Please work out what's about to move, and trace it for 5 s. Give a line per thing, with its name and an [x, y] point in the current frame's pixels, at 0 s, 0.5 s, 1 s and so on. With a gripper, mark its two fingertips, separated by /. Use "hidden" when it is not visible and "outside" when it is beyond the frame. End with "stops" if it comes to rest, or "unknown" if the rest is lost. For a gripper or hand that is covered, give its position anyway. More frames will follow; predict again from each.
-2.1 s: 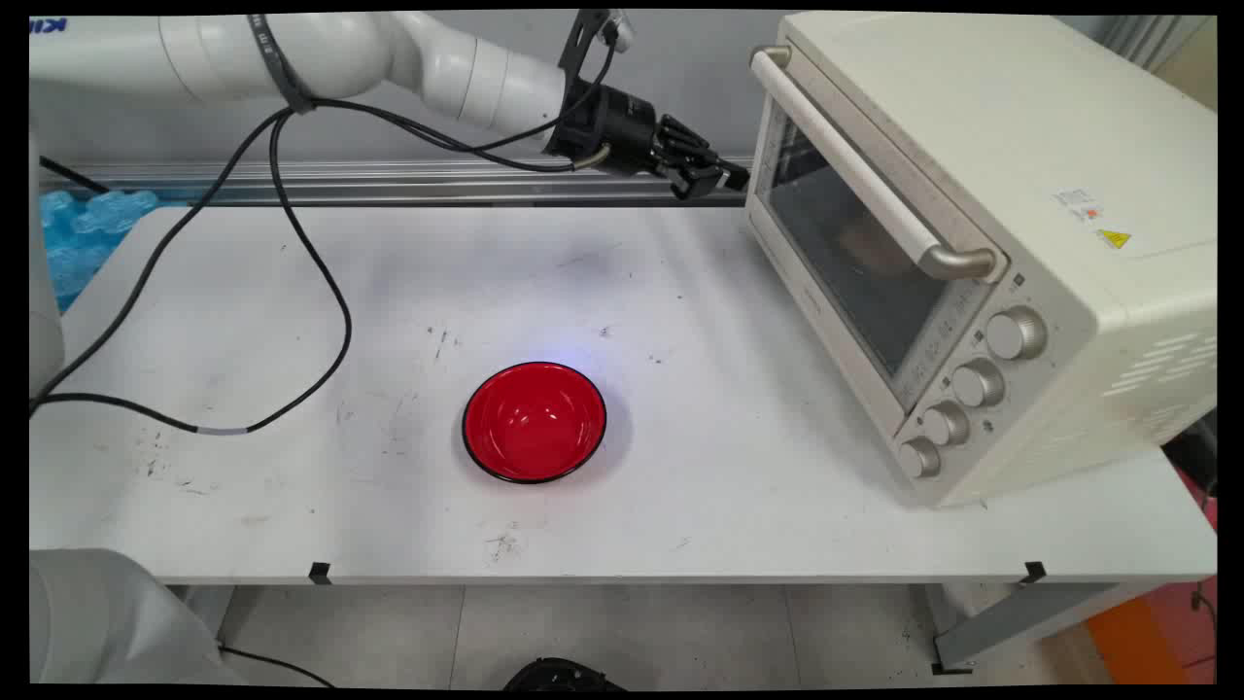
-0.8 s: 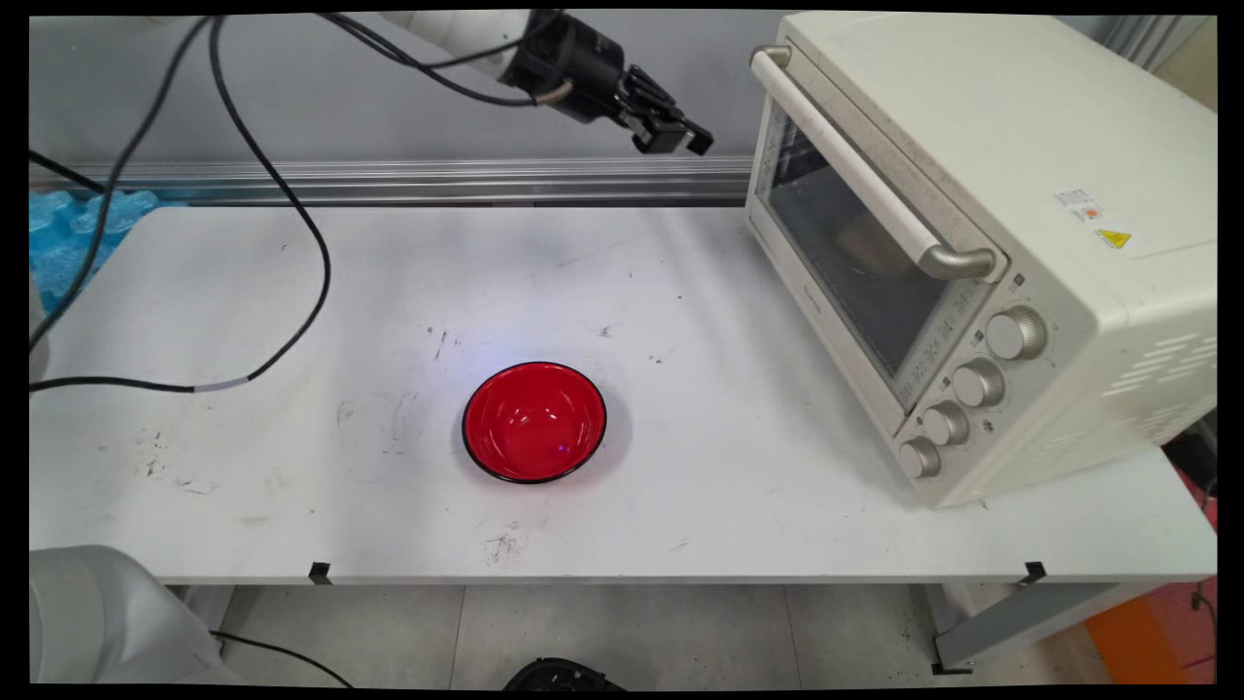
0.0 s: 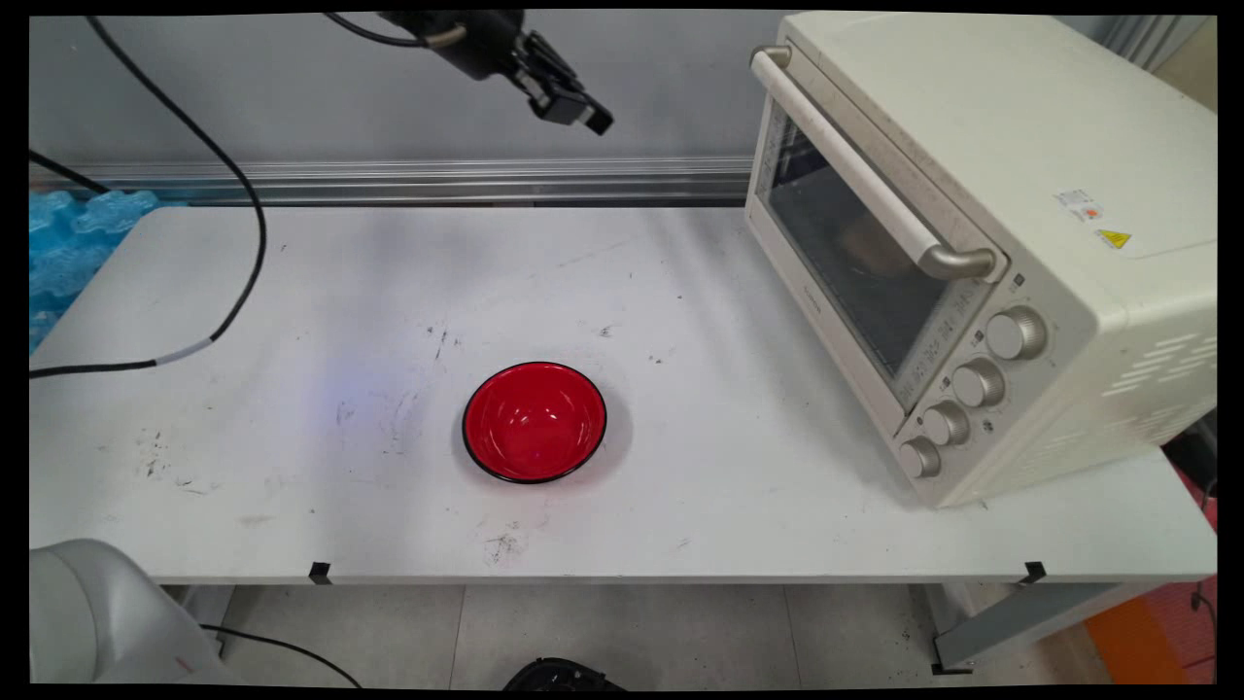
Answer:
black robot gripper: [608, 121]/[581, 113] [554, 139]/[539, 98] [520, 143]/[508, 96] [513, 144]/[503, 97] [511, 144]/[502, 99] [543, 126]/[530, 93] [579, 105]/[564, 86] [641, 85]/[625, 74] [714, 57]/[696, 47] [775, 45]/[757, 39] [815, 51]/[798, 44]

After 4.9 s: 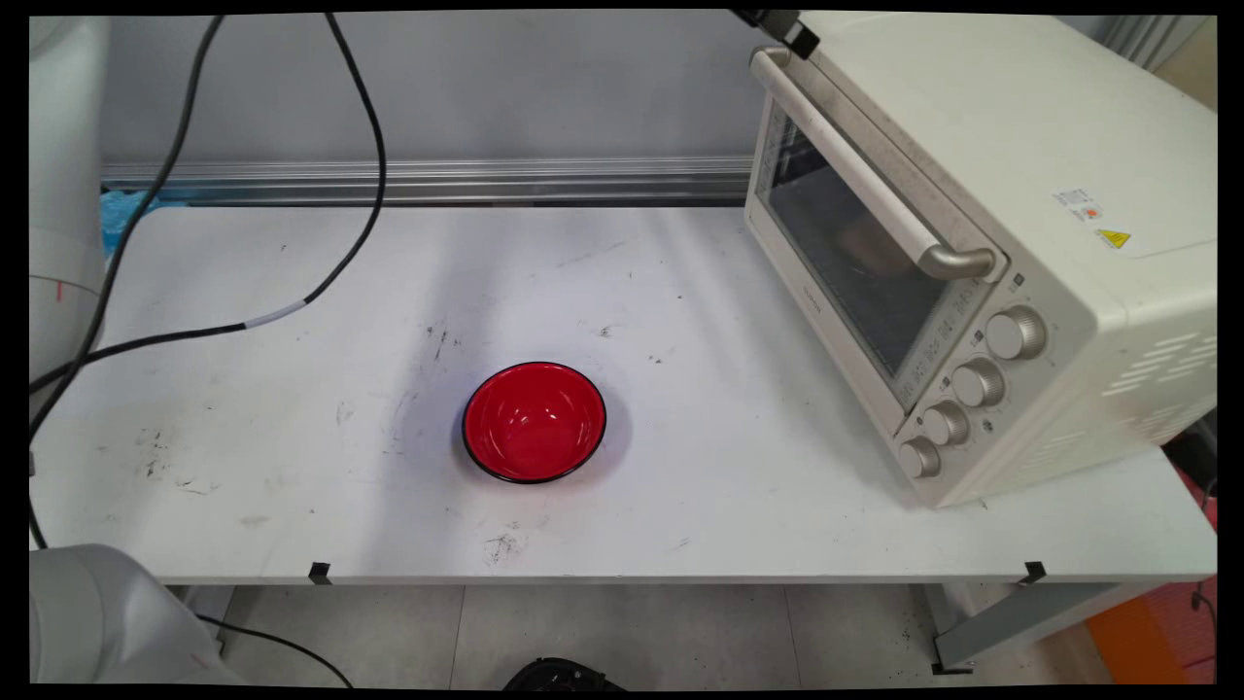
toaster oven glass door: [855, 233] [855, 233] [855, 233] [855, 233] [855, 233] [853, 233] [847, 234] [840, 236] [829, 238] [818, 241] [808, 245]
black robot gripper: [812, 49]/[795, 43] [833, 67]/[815, 52] [841, 83]/[824, 63] [847, 96]/[828, 71] [846, 109]/[826, 86] [840, 122]/[821, 98] [831, 132]/[811, 109] [816, 140]/[797, 119] [794, 149]/[777, 130] [777, 158]/[759, 141] [763, 173]/[746, 157]

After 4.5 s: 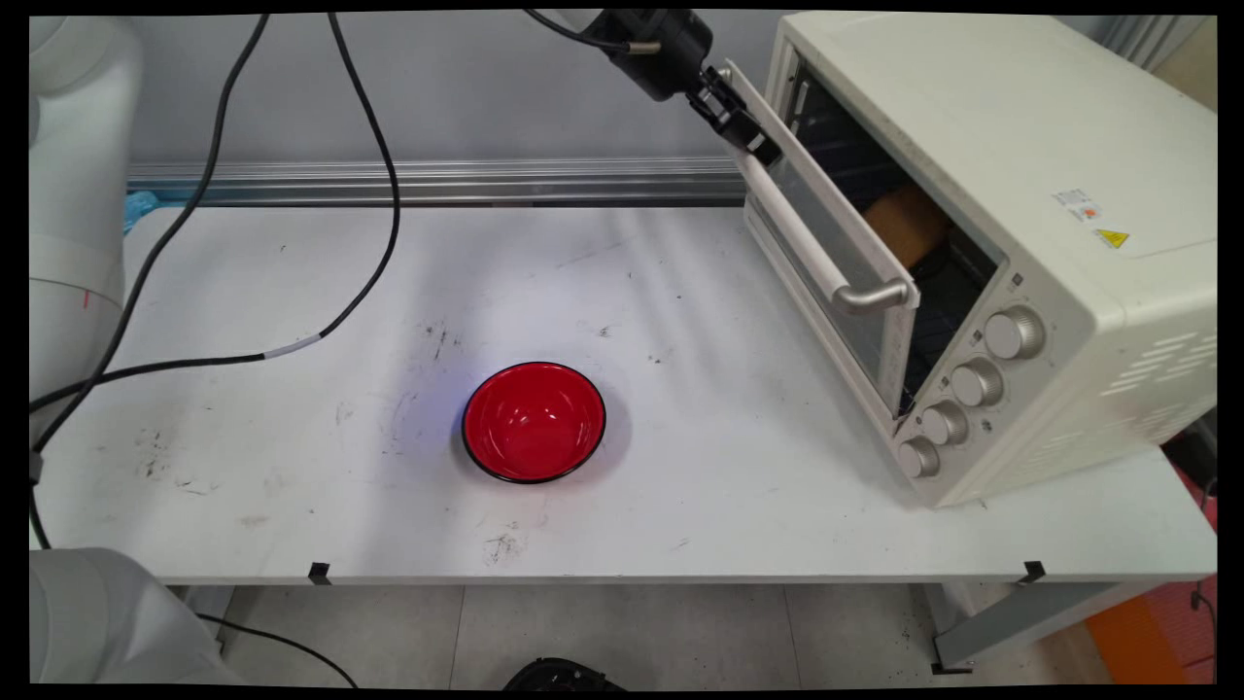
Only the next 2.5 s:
toaster oven glass door: [818, 241] [808, 245] [798, 248] [784, 256] [764, 270] [742, 290]
black robot gripper: [777, 157]/[760, 140] [764, 172]/[747, 155] [750, 187]/[735, 171] [729, 201]/[713, 186] [690, 218]/[676, 202] [652, 240]/[638, 222]

